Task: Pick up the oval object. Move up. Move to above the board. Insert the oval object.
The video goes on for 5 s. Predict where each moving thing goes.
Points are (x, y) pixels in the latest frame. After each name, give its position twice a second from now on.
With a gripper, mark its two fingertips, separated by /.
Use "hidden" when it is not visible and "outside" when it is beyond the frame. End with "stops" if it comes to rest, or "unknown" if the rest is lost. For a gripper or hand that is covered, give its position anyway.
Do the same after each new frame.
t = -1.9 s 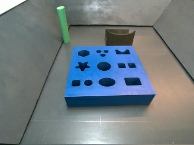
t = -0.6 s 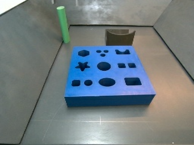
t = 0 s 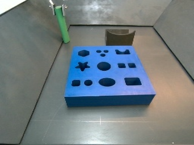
green oval peg: (62, 25) (63, 24) (63, 23) (62, 19) (59, 13) (57, 10) (55, 7) (53, 5) stops
gripper: (65, 16)/(56, 15) (66, 14)/(57, 14) (67, 13)/(58, 13) (66, 9)/(57, 9) outside outside outside stops

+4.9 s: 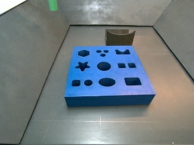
green oval peg: (53, 5) (53, 5) (53, 5) (54, 5) (55, 5) (63, 6) (76, 7) (89, 9) (97, 15) (107, 21) (114, 25)

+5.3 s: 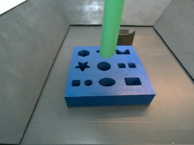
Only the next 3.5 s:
green oval peg: (112, 25) (111, 27) (113, 28) (115, 34) (116, 42) (114, 50) (112, 56) (111, 66)
gripper: outside outside (120, 2)/outside (124, 7)/(120, 3) (125, 28)/(121, 22) (121, 38)/(117, 31) (119, 46)/(116, 39) (115, 59)/(112, 51)

